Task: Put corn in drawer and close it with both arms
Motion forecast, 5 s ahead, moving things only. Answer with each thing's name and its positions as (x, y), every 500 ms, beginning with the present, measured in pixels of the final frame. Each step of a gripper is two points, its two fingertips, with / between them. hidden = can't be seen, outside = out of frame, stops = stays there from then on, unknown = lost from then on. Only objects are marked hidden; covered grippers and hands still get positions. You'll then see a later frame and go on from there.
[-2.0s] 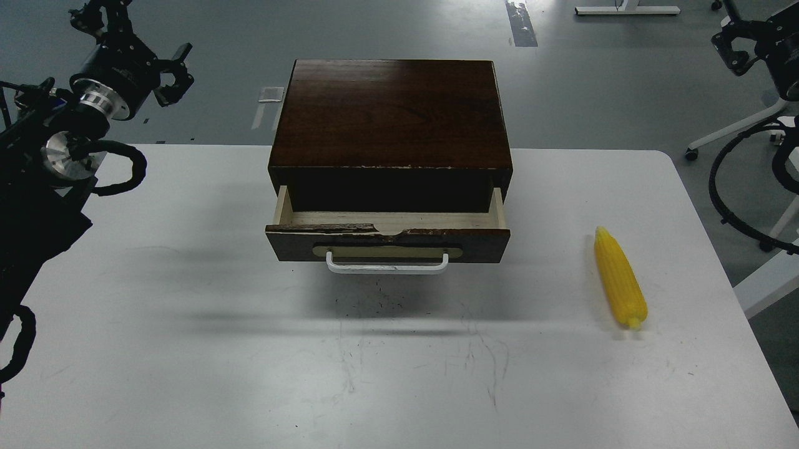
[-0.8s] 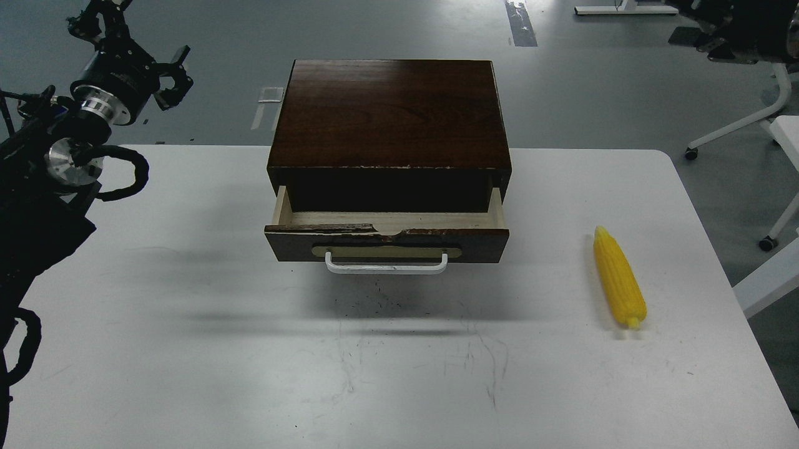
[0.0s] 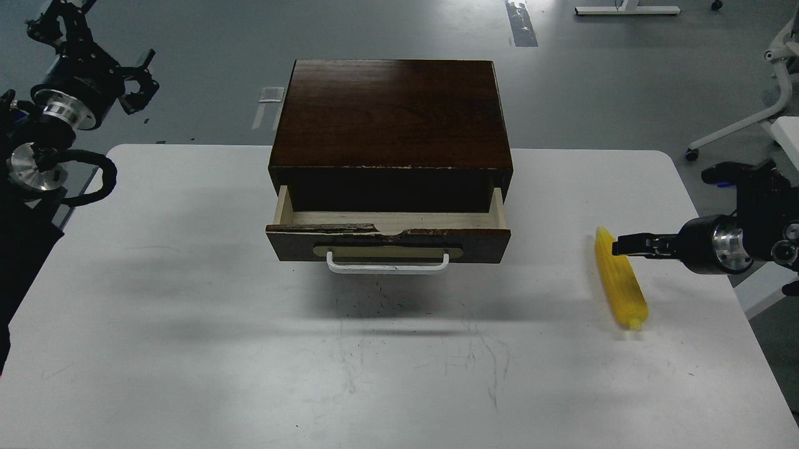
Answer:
yellow corn cob: (621, 278) (619, 271) (604, 209) (524, 46) (397, 140) (397, 184) (396, 198) (394, 181) (390, 177) stops
robot's left gripper: outside/(138, 46) (69, 1)/(127, 50) outside/(105, 43) outside/(102, 50) (50, 0)/(106, 53) outside/(91, 48) outside/(80, 40) outside/(72, 1) outside (446, 148)/(446, 147) (413, 239)/(413, 239)
robot's right gripper: (614, 251)/(650, 256) (600, 277)/(628, 281) (596, 190)/(603, 191) (497, 34)/(504, 31) (391, 144)/(395, 135) (392, 205)/(400, 176) (389, 205)/(400, 166) (386, 13)/outside outside outside outside

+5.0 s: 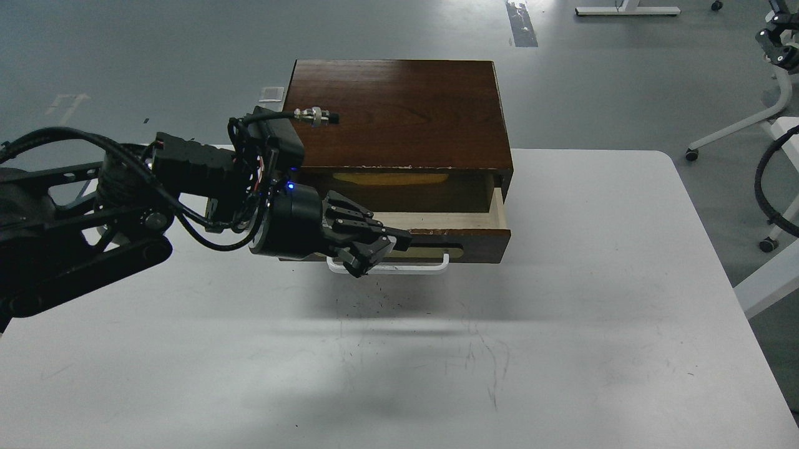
wooden drawer with white handle: (388, 223) (388, 223) (388, 223) (387, 218) (387, 210) (389, 196) (390, 190) stops
robot's left gripper: (416, 236)/(416, 236) (396, 268)/(396, 268) (378, 285)/(378, 285) (366, 273)/(366, 273) (359, 252)/(359, 252) (358, 233)/(358, 233) (358, 224)/(358, 224) (376, 231)/(376, 231) (275, 15)/(275, 17) outside/(52, 28) (29, 12)/(83, 61)
robot's right gripper: outside outside/(760, 63) outside/(762, 71) outside/(770, 78) outside/(778, 78) outside/(784, 78) outside/(787, 78) outside/(788, 78) outside outside outside/(771, 44)

